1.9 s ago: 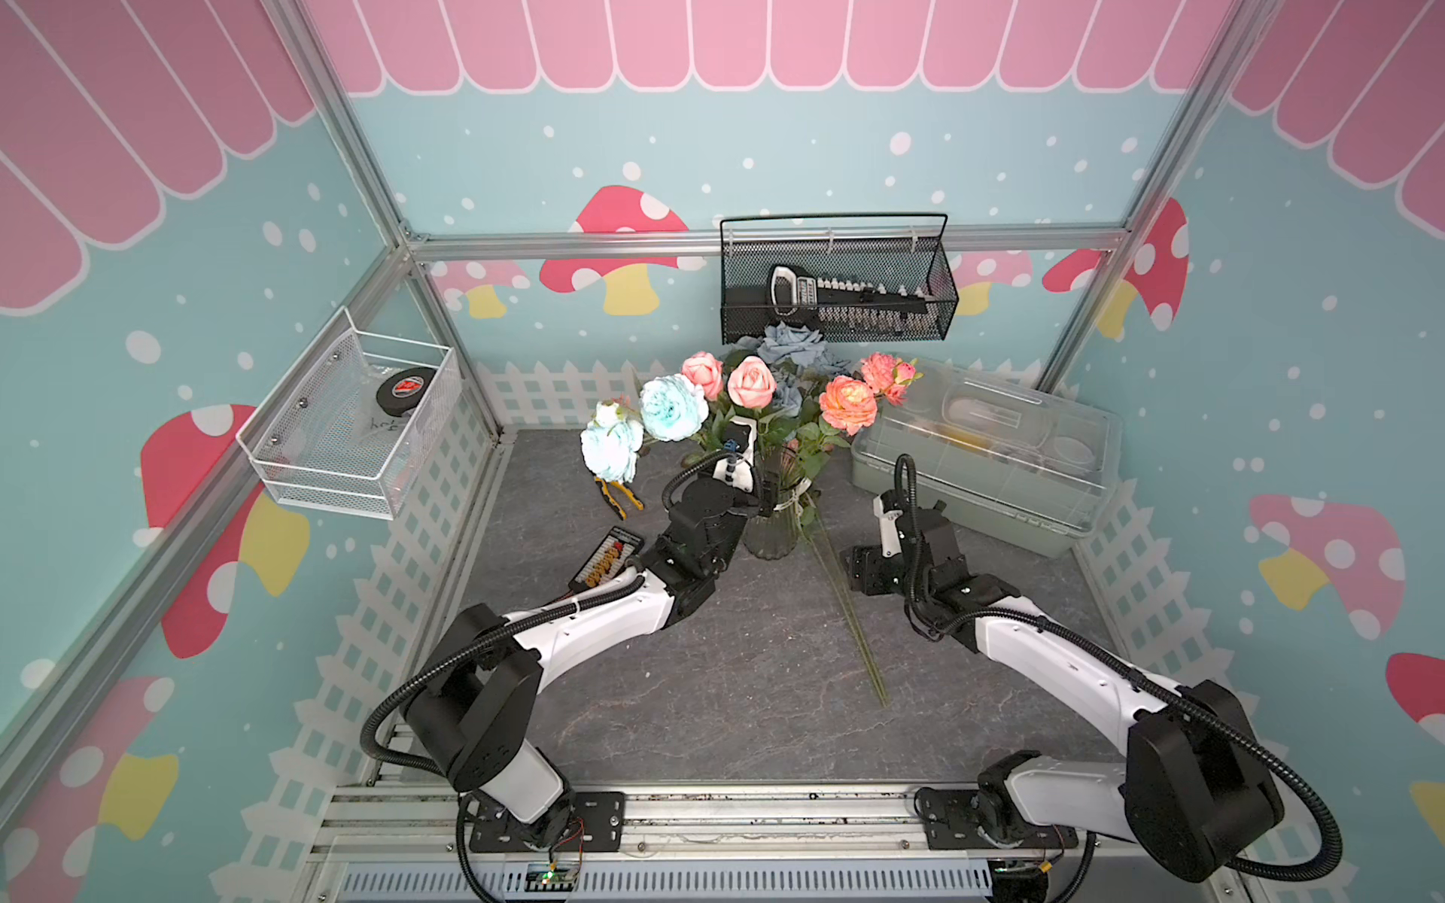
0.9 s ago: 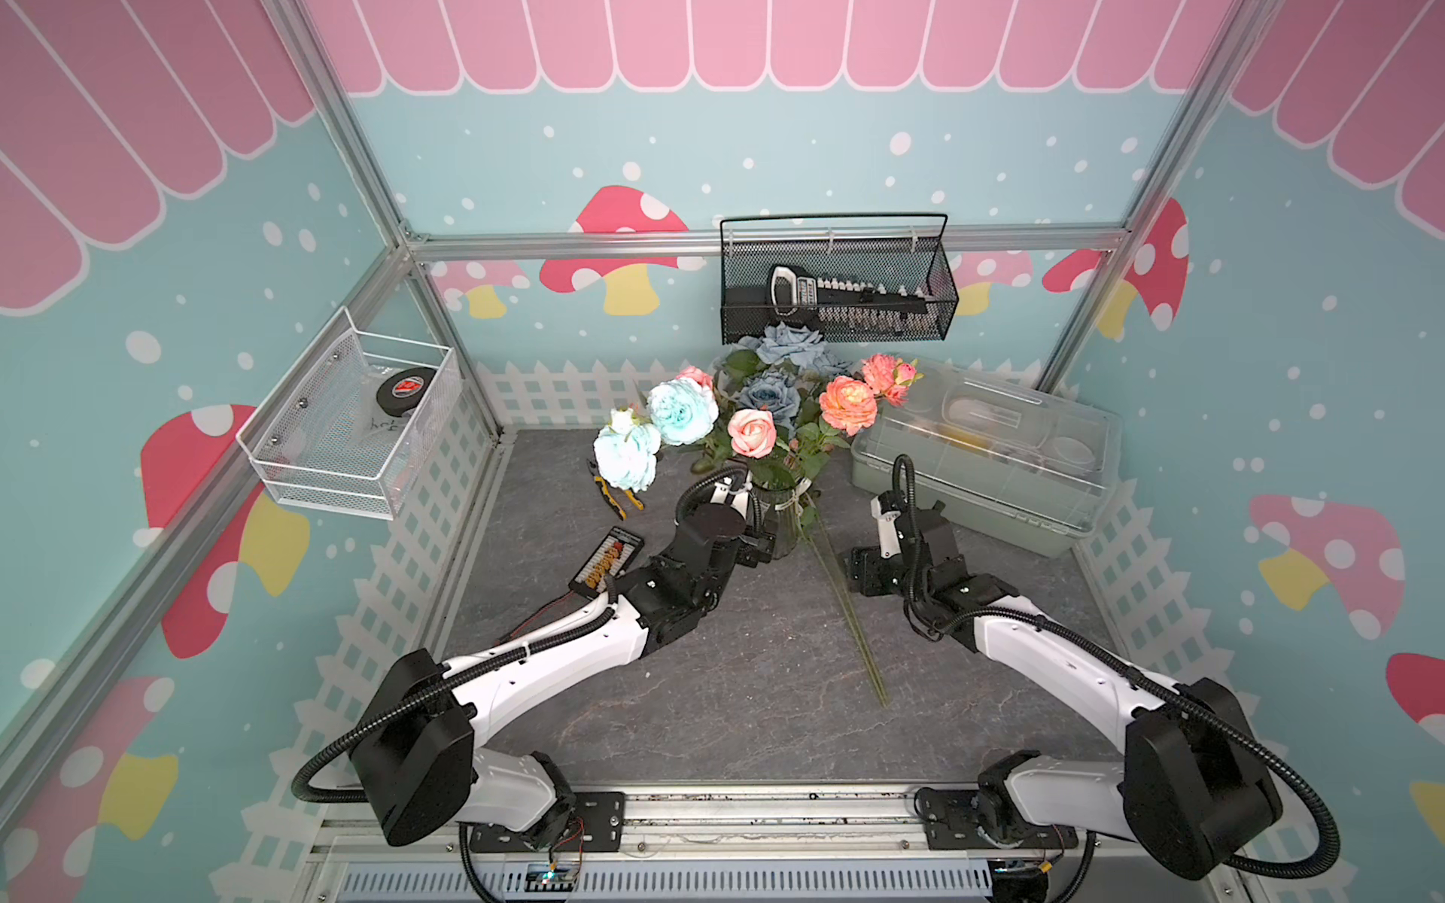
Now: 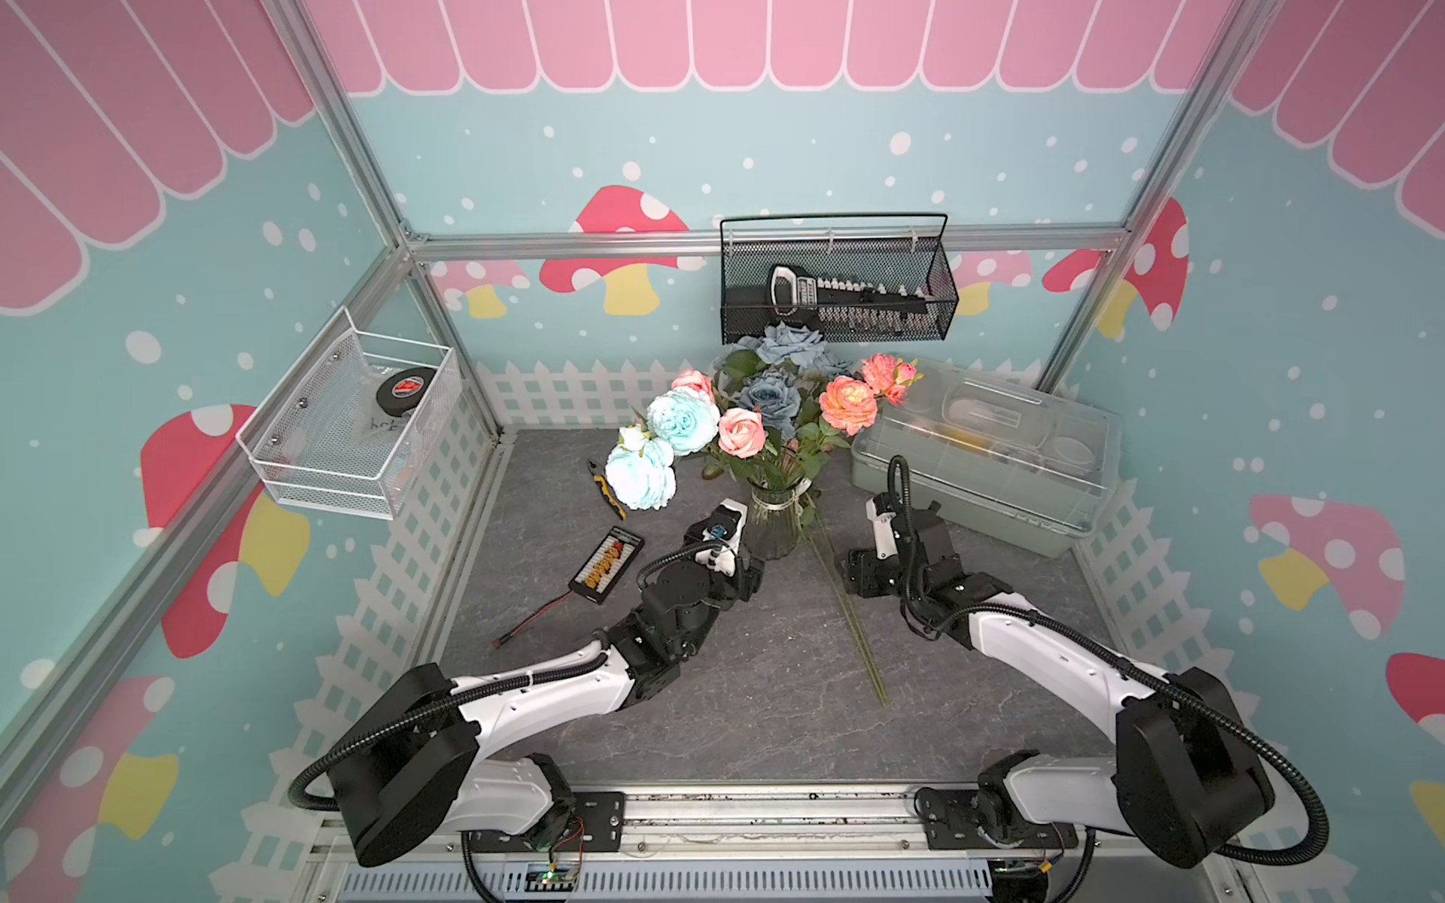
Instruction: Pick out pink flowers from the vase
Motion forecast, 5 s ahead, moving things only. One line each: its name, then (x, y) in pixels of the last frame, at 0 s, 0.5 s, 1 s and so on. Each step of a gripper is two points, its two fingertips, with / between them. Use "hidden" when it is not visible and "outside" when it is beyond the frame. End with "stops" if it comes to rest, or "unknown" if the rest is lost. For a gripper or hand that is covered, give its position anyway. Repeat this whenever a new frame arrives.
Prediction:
pale pink rose: (752, 458) (752, 458) (748, 452) (764, 449) (742, 411) (725, 374) (708, 347) (690, 335) (698, 330) (734, 350) (812, 336)
light blue flower sprig: (668, 454) (668, 456) (656, 443) (674, 457) (665, 444) (642, 441) (628, 440) hidden hidden (634, 420) (645, 425)
left gripper: (741, 549)/(763, 560) (759, 526)/(782, 539) (757, 492)/(782, 502) (763, 486)/(775, 490) (757, 456)/(766, 460) (752, 425)/(760, 432) (745, 402)/(751, 412) (732, 391)/(739, 402) (735, 387)/(742, 398) (771, 397)/(775, 410) (715, 372)/(752, 386)
right gripper: (835, 555)/(844, 582) (835, 555)/(844, 582) (835, 555)/(844, 582) (852, 549)/(861, 580) (866, 538)/(877, 578) (878, 524)/(856, 564) (876, 508)/(835, 552) (855, 491)/(816, 542) (846, 484)/(810, 536) (823, 505)/(810, 524) (850, 504)/(850, 511)

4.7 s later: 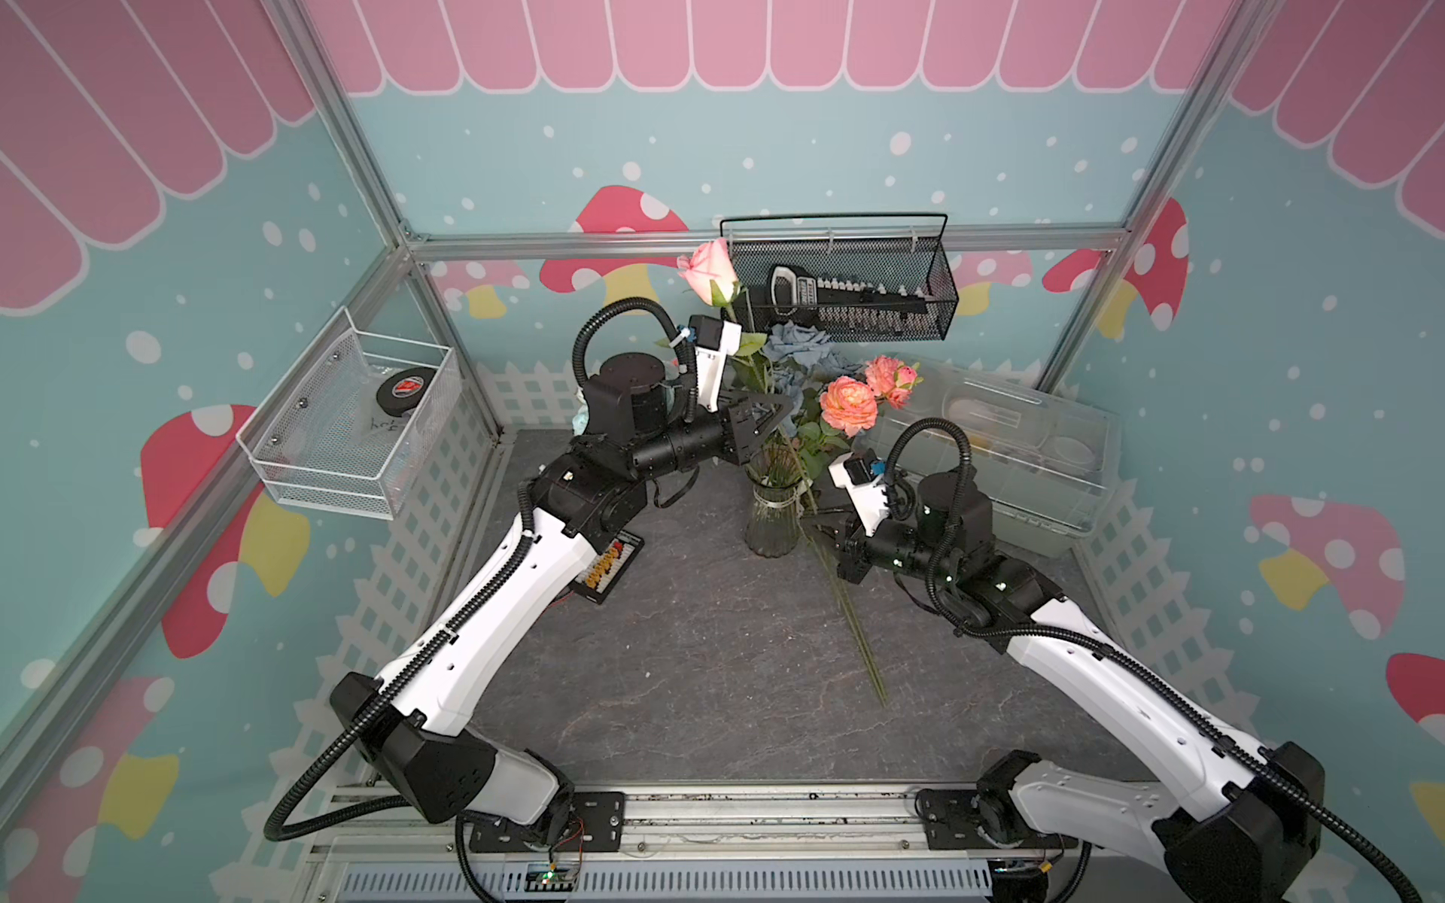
pale pink rose: (743, 354) (873, 319) (944, 330) (916, 396) (842, 467) (839, 491) stops
light blue flower sprig: (634, 420) (654, 429) (650, 440) (644, 445) (675, 436) (659, 447) (663, 445) (669, 445) (680, 450) (714, 469) (698, 470)
left gripper: (781, 393)/(795, 411) (657, 354)/(715, 365) (601, 393)/(667, 397) (628, 477)/(671, 476) (664, 497)/(700, 492) (680, 475)/(705, 479) (694, 454)/(717, 471) (704, 453)/(725, 471) (717, 455)/(734, 474) (723, 459)/(737, 472) (732, 457)/(740, 465)
right gripper: (817, 510)/(811, 519) (879, 498)/(884, 503) (916, 505)/(927, 507) (899, 531)/(909, 535) (842, 555)/(849, 564) (837, 543)/(843, 572) (844, 538)/(849, 570) stops

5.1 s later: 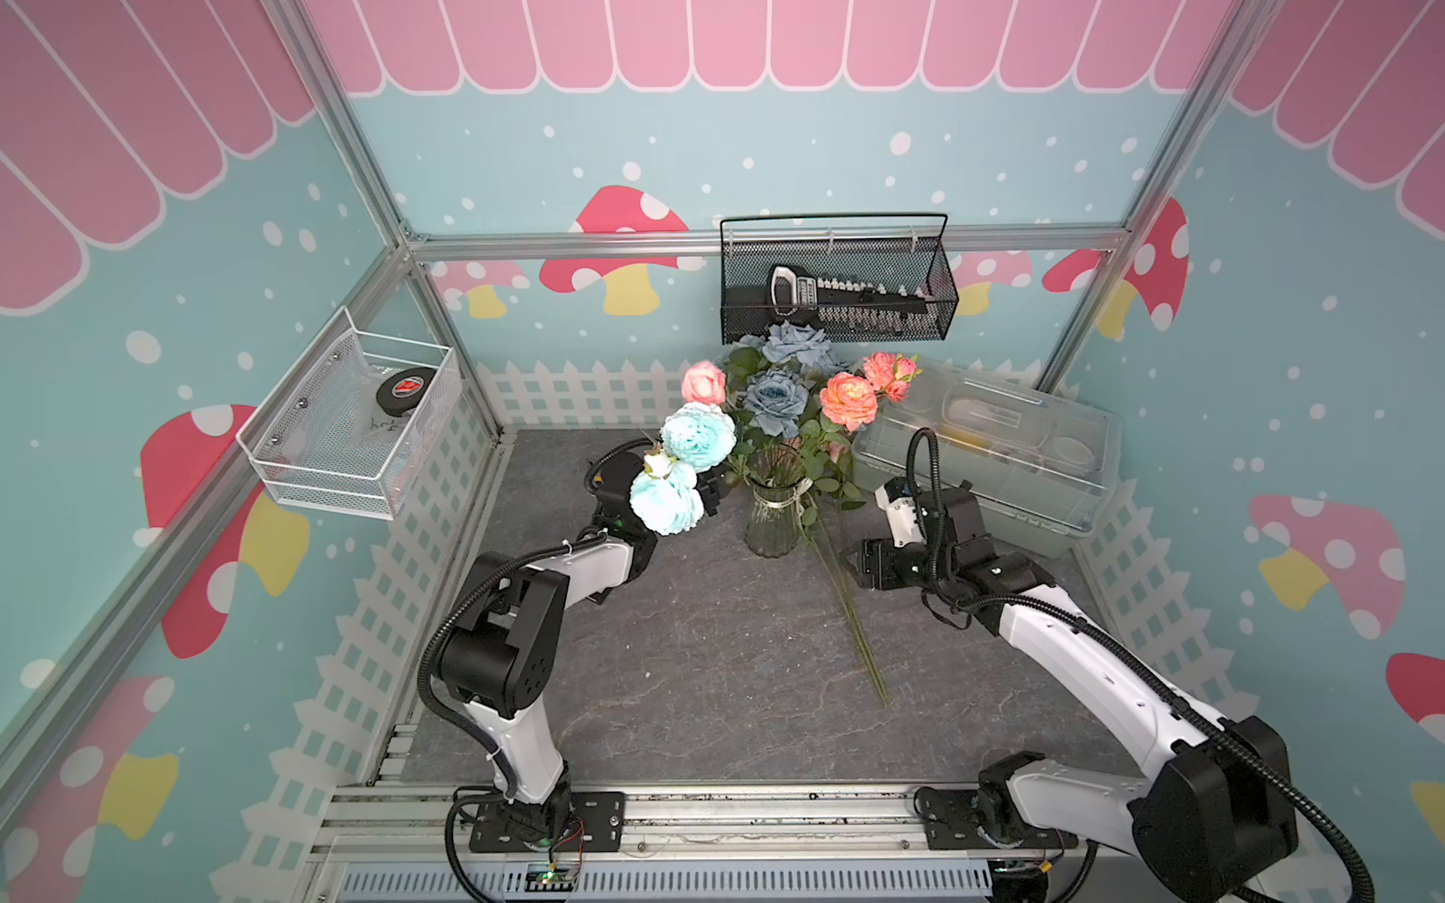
pink rose: (727, 427) (696, 383) (645, 345) (552, 311) (574, 257) (675, 254) (752, 296) (853, 255) (922, 285) (908, 370) (872, 441)
light blue flower sprig: (689, 467) (709, 476) (718, 481) (700, 471) (701, 465) (708, 471) (734, 488) (713, 479) (706, 475) (707, 473) (695, 461)
left gripper: (734, 456)/(741, 463) (724, 411)/(732, 418) (703, 368)/(712, 375) (666, 330)/(678, 338) (698, 306)/(711, 315) (759, 326)/(768, 335) (804, 366)/(808, 377) (717, 342)/(769, 355) (697, 353)/(757, 357) (752, 364)/(806, 349) (842, 413)/(883, 414)
right gripper: (849, 542)/(853, 573) (848, 538)/(853, 571) (847, 533)/(858, 569) (878, 512)/(871, 553) (911, 490)/(858, 531) (880, 484)/(840, 520) (853, 476)/(840, 488) (890, 462)/(893, 467) (921, 476)/(932, 478) (895, 521)/(904, 524) (863, 549)/(870, 556)

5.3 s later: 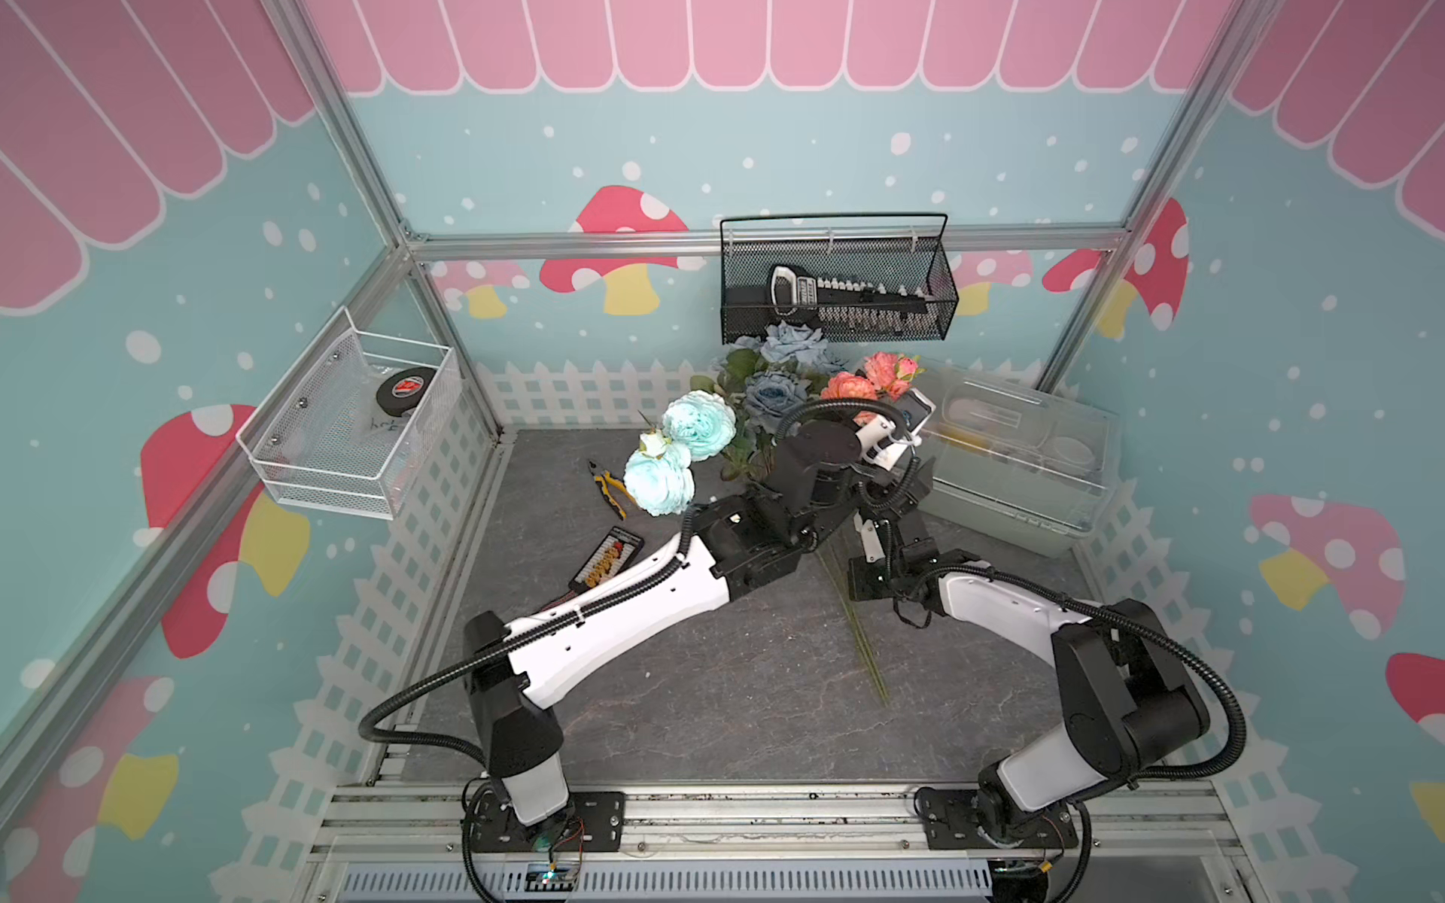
light blue flower sprig: (686, 454) (689, 456) (689, 458) (693, 455) (697, 457) (720, 470) (709, 463) (715, 459) (711, 463) (696, 451) (686, 439)
left gripper: (901, 451)/(930, 467) (860, 461)/(883, 472) (817, 461)/(840, 467) (814, 465)/(836, 473) (814, 474)/(834, 484) (833, 512)/(853, 526) (835, 501)/(856, 512) (815, 473)/(837, 482) (811, 469)/(834, 478) (806, 471)/(829, 480) (816, 459)/(839, 468)

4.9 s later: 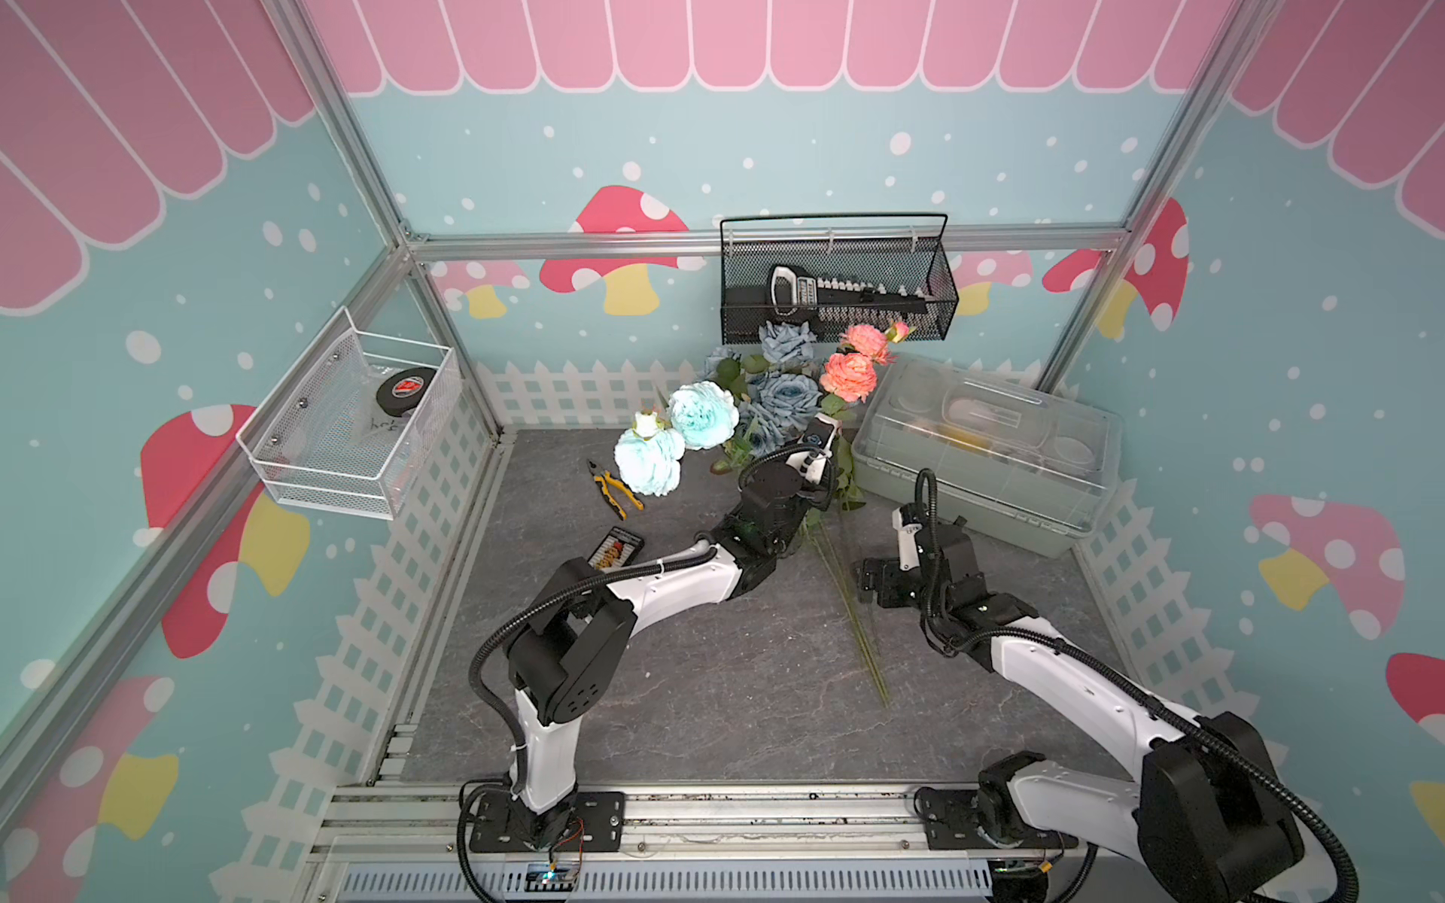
coral pink flower sprig: (847, 388) (856, 384) (849, 386) (851, 378) (849, 370) (835, 377) (840, 379) (833, 379) (834, 373) (856, 345) (973, 290)
light blue flower sprig: (682, 440) (702, 433) (682, 483) (642, 436) (634, 456) (623, 420) (632, 433) (628, 425) (624, 416) (623, 415) (636, 449)
left gripper: (815, 461)/(838, 470) (820, 454)/(842, 463) (815, 451)/(835, 463) (805, 445)/(823, 457) (799, 447)/(817, 461) (792, 456)/(808, 470) (792, 456)/(808, 470) (791, 457)/(807, 471) (789, 460)/(805, 473) (790, 463)/(806, 479) (801, 475)/(815, 493)
right gripper: (856, 560)/(863, 591) (856, 560)/(863, 591) (856, 560)/(863, 591) (857, 560)/(863, 592) (863, 564)/(867, 598) (856, 521)/(844, 555) (838, 494)/(824, 526) (823, 482)/(813, 508) (812, 478)/(807, 494) (826, 456)/(824, 467) (898, 399)/(906, 405)

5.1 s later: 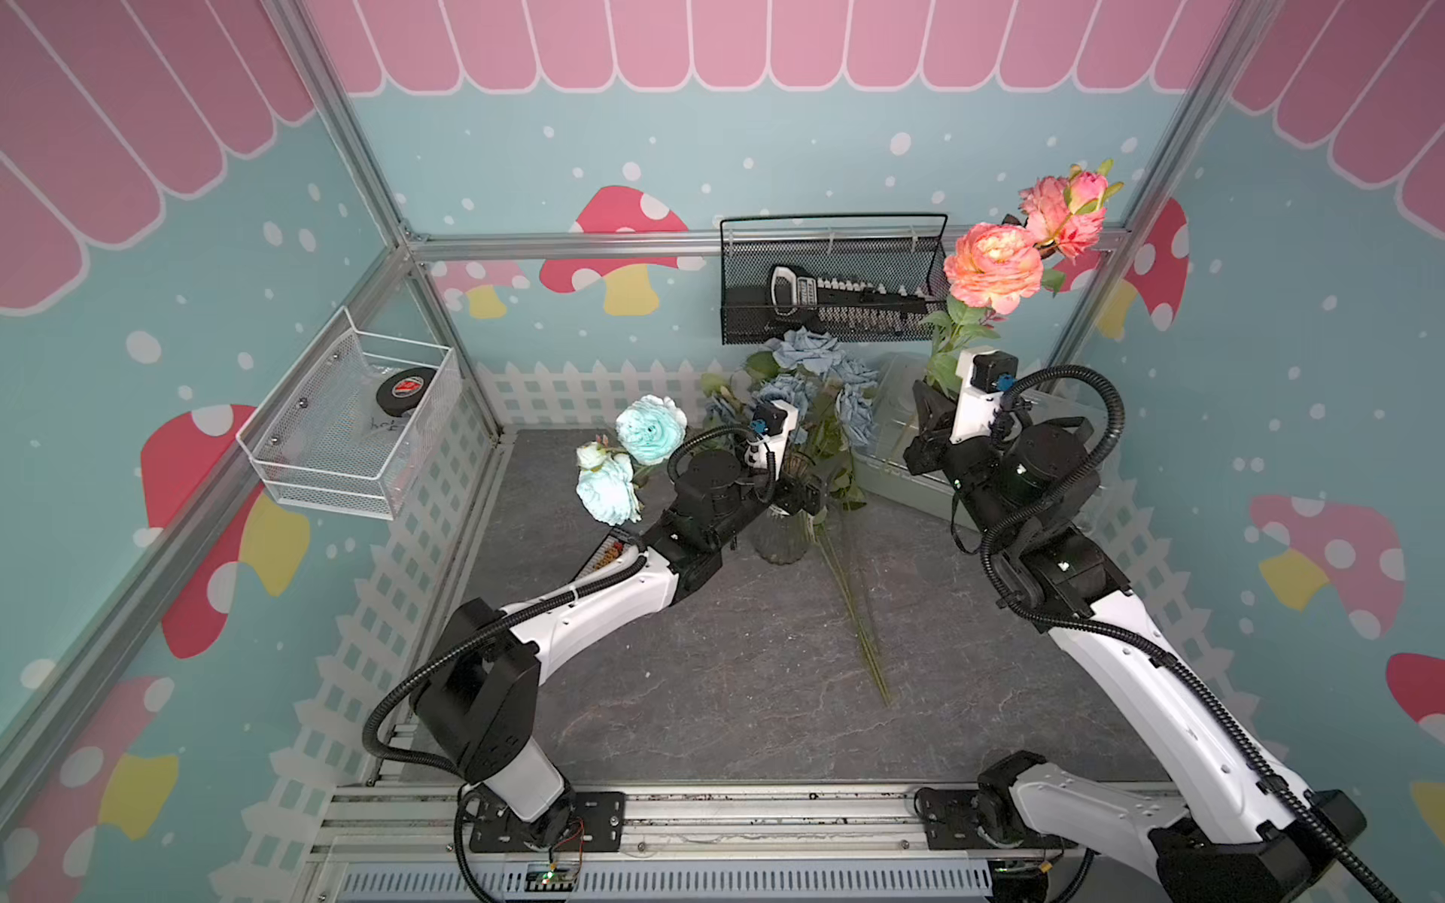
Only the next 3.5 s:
coral pink flower sprig: (1005, 275) (948, 313) (894, 393) (853, 448) (841, 471) stops
light blue flower sprig: (639, 458) (652, 444) (675, 451) (674, 446) (661, 425) stops
left gripper: (804, 479)/(817, 497) (811, 496)/(817, 519) (822, 555)/(817, 585) (814, 553)/(796, 592) (714, 485)/(706, 536) (554, 479)/(580, 502) (511, 532)/(542, 524) (531, 531)/(563, 526)
right gripper: (917, 384)/(928, 388) (911, 429)/(920, 431) (871, 472)/(881, 474) (839, 495)/(846, 507) (846, 487)/(854, 511) (893, 503)/(908, 517) (921, 543)/(947, 539) (931, 551)/(957, 549)

